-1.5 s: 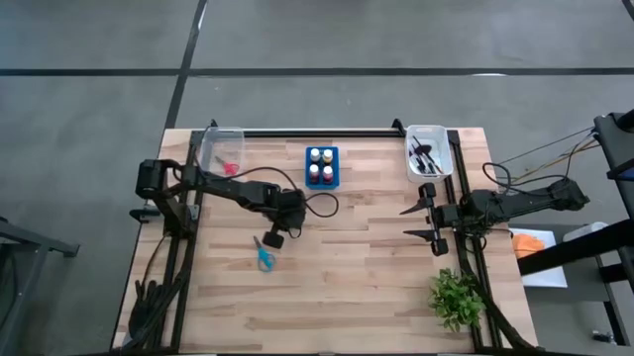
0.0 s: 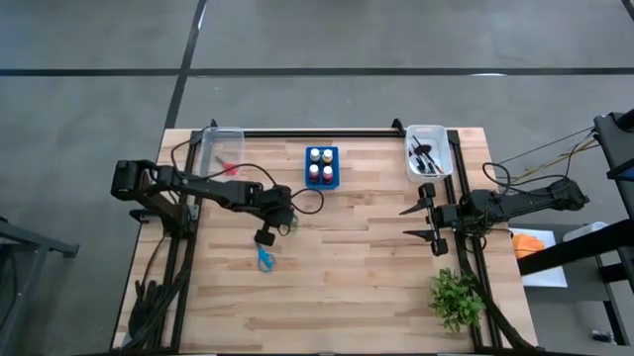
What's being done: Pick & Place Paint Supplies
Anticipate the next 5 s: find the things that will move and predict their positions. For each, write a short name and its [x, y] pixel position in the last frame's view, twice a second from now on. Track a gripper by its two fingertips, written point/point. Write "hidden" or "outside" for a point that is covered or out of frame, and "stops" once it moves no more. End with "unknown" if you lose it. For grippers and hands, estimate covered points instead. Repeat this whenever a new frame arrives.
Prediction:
robot's left gripper: [286, 221]/[286, 221] [282, 226]/[281, 229] [285, 226]/[281, 233] [288, 225]/[284, 232] [292, 219]/[288, 226] [291, 219]/[288, 226] [292, 218]/[290, 225] [289, 223]/[288, 226] [285, 220]/[285, 223] [285, 223]/[285, 223] [269, 190]/[270, 190]

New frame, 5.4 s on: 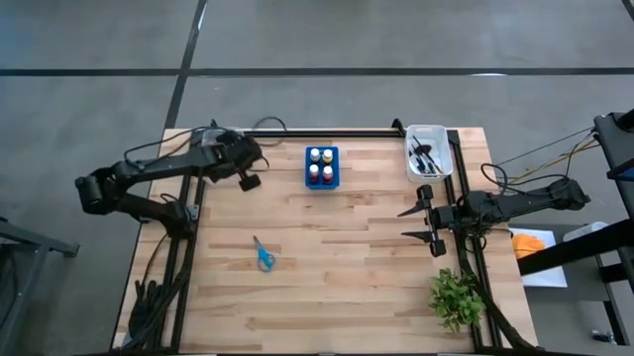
robot's left gripper: [249, 158]/[249, 158] [233, 148]/[233, 148] [231, 149]/[231, 149] [231, 149]/[231, 149] [229, 146]/[233, 150] [245, 162]/[247, 167] [268, 223]/[266, 228] [264, 259]/[261, 264] [261, 267]/[258, 272] stops

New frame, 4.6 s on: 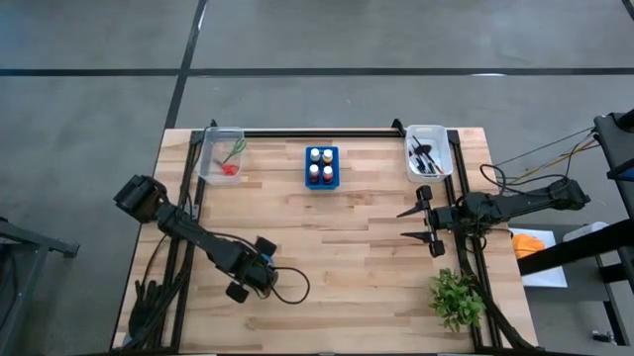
blue-handled scissors: [263, 256] [263, 255] [263, 254] [263, 253] [266, 247] hidden hidden [266, 244] [266, 244] [266, 243] hidden
robot's left gripper: [262, 270]/[259, 275] [262, 270]/[261, 271] [263, 267]/[263, 267] [266, 258]/[266, 258] [262, 258]/[261, 260] [273, 238]/[272, 242] [274, 241]/[273, 245] [275, 239]/[274, 243] [271, 241]/[270, 244] [273, 243]/[272, 243] [277, 232]/[277, 232]

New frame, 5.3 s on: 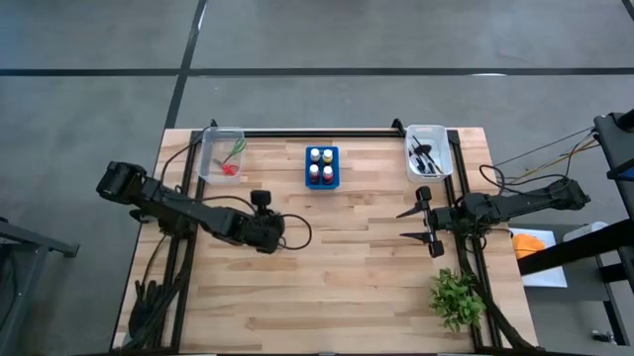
blue-handled scissors: hidden [262, 185] [255, 171] [241, 151] [228, 141] [222, 142] stops
robot's left gripper: [280, 214]/[280, 214] [269, 184]/[269, 184] [260, 166]/[260, 166] [243, 145]/[243, 145] [228, 134]/[228, 134] [221, 140]/[221, 140] stops

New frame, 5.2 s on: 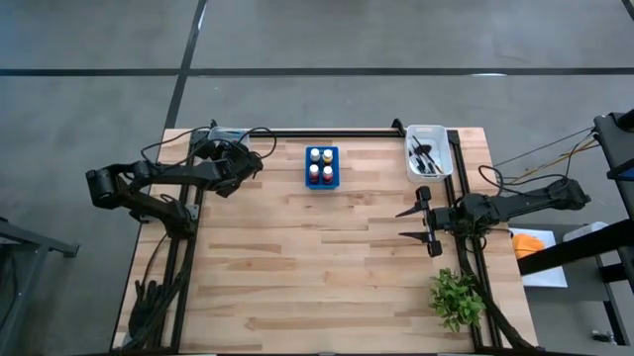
blue-handled scissors: [220, 145] [221, 147] hidden hidden hidden [228, 158] stops
robot's left gripper: [222, 142]/[225, 143] [222, 141]/[224, 142] [237, 142]/[238, 142] [252, 137]/[252, 137] [256, 135]/[256, 135] [252, 141]/[252, 141] [247, 140]/[247, 140] [259, 134]/[259, 134] [289, 181]/[289, 181] [269, 205]/[269, 205] [255, 204]/[255, 204]

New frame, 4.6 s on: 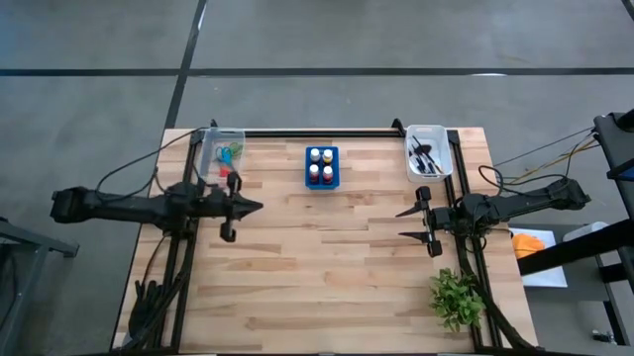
robot's left gripper: [264, 207]/[264, 207] [254, 203]/[254, 203] stops
robot's right gripper: [398, 233]/[395, 217] [398, 233]/[395, 217] [398, 233]/[395, 218] [397, 227]/[395, 211] [397, 219]/[397, 219] [400, 218]/[400, 218] [404, 226]/[404, 226] stops

